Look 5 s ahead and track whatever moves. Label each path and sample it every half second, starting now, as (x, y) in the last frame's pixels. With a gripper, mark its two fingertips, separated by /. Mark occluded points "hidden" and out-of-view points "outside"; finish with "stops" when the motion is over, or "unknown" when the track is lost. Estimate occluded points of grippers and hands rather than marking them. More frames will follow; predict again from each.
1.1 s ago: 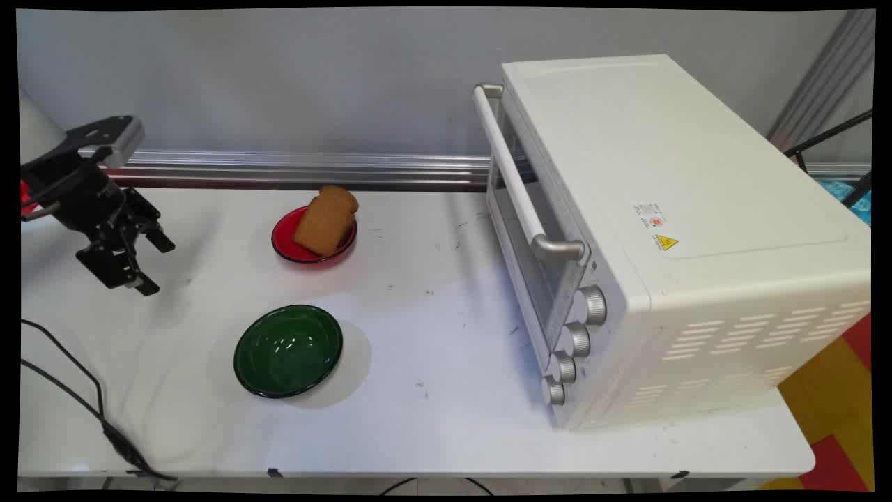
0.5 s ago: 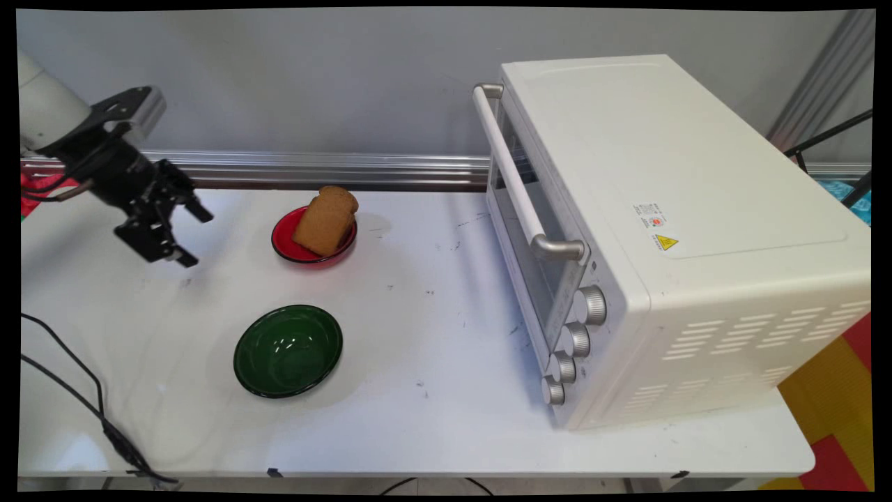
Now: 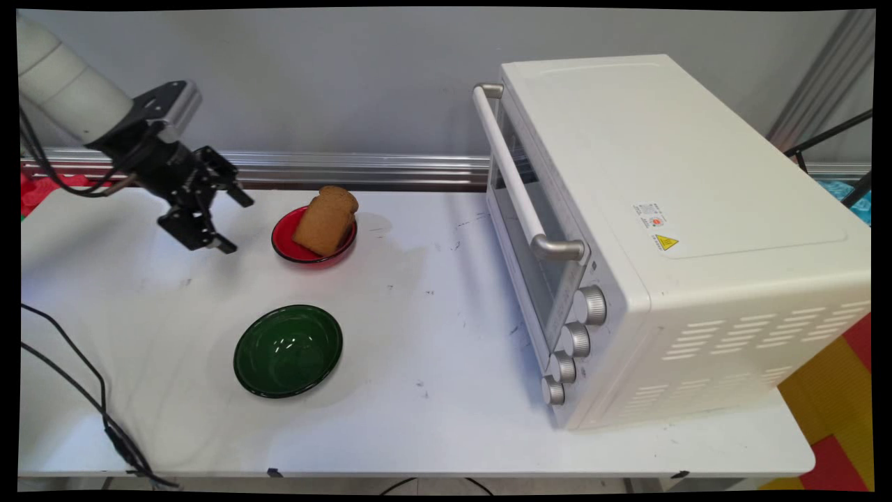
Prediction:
white oven door with glass window and handle: (527, 218) (527, 218) (527, 218) (527, 218) (527, 218) (527, 218) (527, 218) (527, 218) (527, 218) (526, 218) (508, 221)
black robot gripper: (233, 250)/(249, 202) (295, 224)/(304, 179) (372, 174)/(370, 135) (433, 130)/(420, 95) (467, 114)/(451, 81) (483, 116)/(475, 92) (498, 123)/(487, 104) (512, 130)/(495, 114) (520, 142)/(502, 127) (519, 153)/(504, 138) (494, 174)/(486, 160)

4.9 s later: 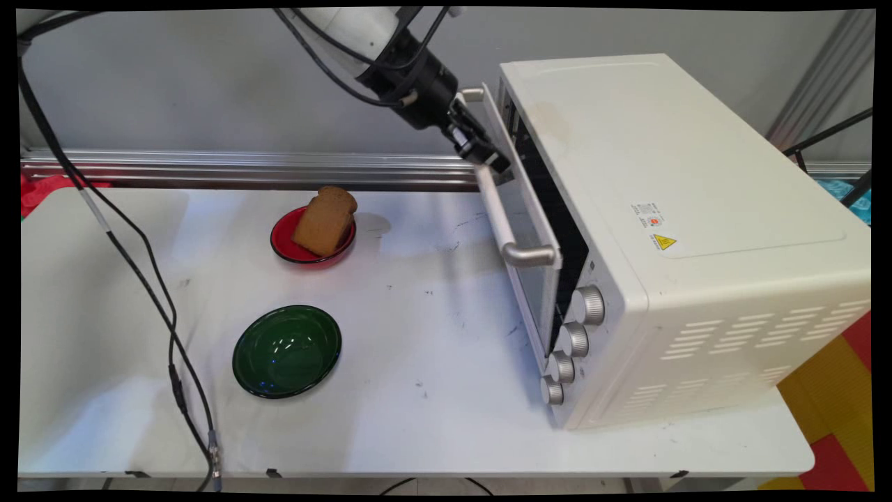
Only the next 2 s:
white oven door with glass window and handle: (516, 219) (488, 227) (468, 236) (459, 244) (450, 252)
black robot gripper: (505, 167)/(496, 152) (465, 192)/(459, 179) (433, 206)/(429, 192) (417, 219)/(414, 205) (401, 232)/(399, 218)

